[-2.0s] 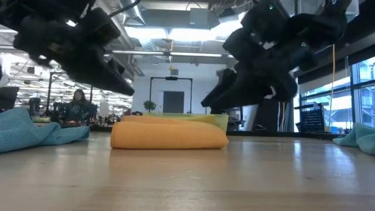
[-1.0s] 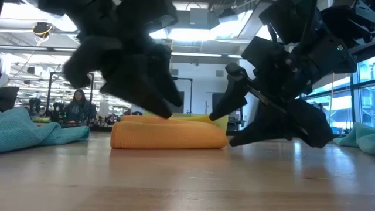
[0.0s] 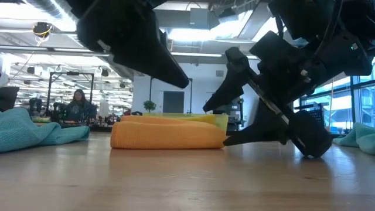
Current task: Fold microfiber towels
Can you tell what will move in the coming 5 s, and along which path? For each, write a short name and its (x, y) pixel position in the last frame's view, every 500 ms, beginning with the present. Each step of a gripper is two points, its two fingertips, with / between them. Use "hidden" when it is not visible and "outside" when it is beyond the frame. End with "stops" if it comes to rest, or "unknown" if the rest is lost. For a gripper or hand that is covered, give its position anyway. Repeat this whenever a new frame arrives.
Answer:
robot's left gripper: (186, 82)/(185, 85) (197, 68)/(204, 65) (200, 64)/(209, 59) (191, 81)/(199, 80) (187, 111)/(193, 113) (164, 120)/(172, 126) (162, 141)/(170, 149) (163, 143)/(170, 151) (163, 143)/(170, 151) (163, 143)/(170, 151) (171, 105)/(174, 112)
robot's right gripper: (228, 156)/(208, 124) (222, 148)/(205, 124) (223, 149)/(204, 129) (227, 151)/(208, 135) (216, 142)/(205, 123) (221, 147)/(207, 126) (223, 146)/(207, 124) (220, 144)/(205, 122) (215, 142)/(201, 121) (211, 136)/(202, 123) (207, 131)/(207, 130)

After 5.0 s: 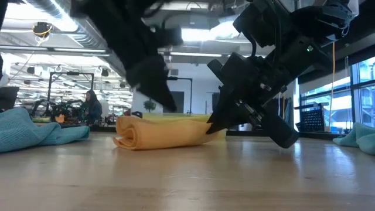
orange microfiber towel: (166, 132) (166, 132) (160, 127) (160, 127) (160, 127) (160, 127) (160, 128) (160, 129) (158, 122) (161, 109) (171, 103)
robot's left gripper: (171, 105)/(174, 112) (171, 78)/(163, 79) (165, 90)/(158, 94) (154, 111)/(149, 120) (143, 123)/(139, 133) (139, 129)/(138, 133) (139, 131)/(139, 131) (138, 132)/(138, 132) (137, 133)/(137, 133) (145, 73)/(145, 73) (163, 62)/(163, 62)
robot's right gripper: (207, 131)/(207, 130) (208, 133)/(207, 132) (202, 122)/(202, 122) (202, 122)/(201, 121) (201, 122)/(201, 122) (202, 123)/(201, 121) (205, 124)/(195, 117) (206, 145)/(195, 127) (202, 141)/(197, 133) (200, 96)/(200, 96) (203, 67)/(203, 66)

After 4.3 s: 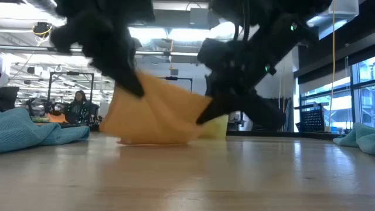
orange microfiber towel: (156, 111) (167, 106) (177, 100) (185, 98) (187, 108) (189, 116) (188, 120) (187, 122) stops
robot's left gripper: (141, 97)/(141, 97) (157, 60)/(157, 60) (171, 69)/(171, 69) (174, 92)/(174, 92) (174, 104)/(174, 104) (179, 111)/(179, 111) (173, 110)/(171, 113) (174, 103)/(172, 105) (175, 58)/(174, 58) (167, 0)/outside outside
robot's right gripper: (199, 123)/(198, 122) (204, 67)/(204, 67) (206, 77)/(206, 76) (204, 95)/(204, 94) (206, 110)/(206, 110) (207, 121)/(207, 119) (208, 114)/(207, 112) (211, 119)/(209, 118) (211, 84)/(210, 83) (263, 75)/(260, 77) (316, 85)/(311, 91)

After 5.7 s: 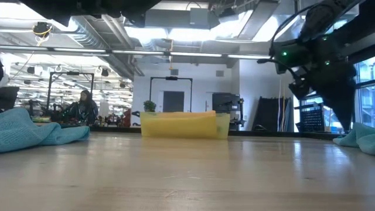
blue microfiber towel: (364, 139) (364, 141) (302, 123) (285, 114) (269, 105) (255, 98) (253, 98) (251, 98) (239, 98) (186, 95) (163, 102)
robot's left gripper: outside (164, 3)/outside (165, 4)/outside (178, 39)/(175, 36) (208, 53)/(206, 57) (210, 67)/(210, 75) (210, 72)/(211, 79) (211, 72)/(214, 79) (205, 63)/(205, 63) (174, 7)/(174, 7) (173, 26)/(173, 26)
robot's right gripper: (349, 125)/(350, 128) (372, 139)/(372, 140) (280, 89)/(279, 89) (251, 21)/(251, 21) (246, 24)/(246, 24) (245, 25)/(245, 25) (241, 22)/(241, 23) (240, 22)/(240, 22) (247, 29)/(246, 29) (249, 44)/(246, 46) (226, 42)/(219, 45)

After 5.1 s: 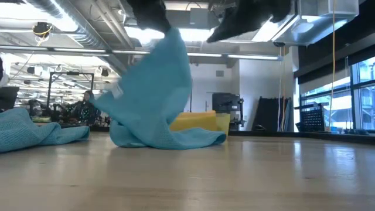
blue microfiber towel: (159, 104) (163, 111) (170, 113) (178, 114) (177, 115) (178, 115) (179, 115) (179, 115) (179, 115) (181, 114) (188, 106)
robot's left gripper: (173, 36)/(173, 36) (176, 52)/(176, 52) (178, 52)/(178, 52) (176, 52)/(176, 52) (173, 54)/(173, 54) (173, 54)/(173, 54) (172, 55)/(172, 55) (172, 56)/(172, 56) (172, 56)/(172, 56) (172, 56)/(172, 56) (161, 58)/(161, 58)
robot's right gripper: (215, 40)/(209, 43) (186, 85)/(181, 83) (122, 110)/(128, 104) (146, 142)/(151, 130) (149, 141)/(151, 133) (152, 139)/(154, 132) (158, 137)/(159, 130) (163, 127)/(164, 121) (167, 133)/(167, 128) (173, 139)/(173, 137) (188, 91)/(188, 91)

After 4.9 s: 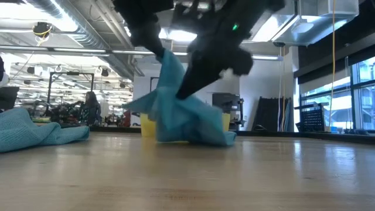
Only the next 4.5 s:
blue microfiber towel: (182, 110) (206, 103) (214, 114) (213, 125) (213, 127) (214, 127) (216, 121) (218, 116) (217, 119) (214, 114)
robot's left gripper: (165, 58)/(165, 58) (159, 50)/(159, 50) (158, 90)/(158, 90) (160, 111)/(160, 111) (162, 110)/(162, 110) (163, 110)/(163, 110) (163, 110)/(163, 110) (151, 105)/(151, 105) (160, 89)/(160, 89) (159, 89)/(159, 89)
robot's right gripper: (180, 99)/(180, 99) (223, 81)/(223, 81) (246, 119)/(245, 119) (242, 107)/(237, 104) (233, 128)/(222, 118) (225, 146)/(216, 133) (211, 135)/(210, 134) (206, 78)/(205, 78) (204, 113)/(203, 112) (193, 95)/(192, 95)

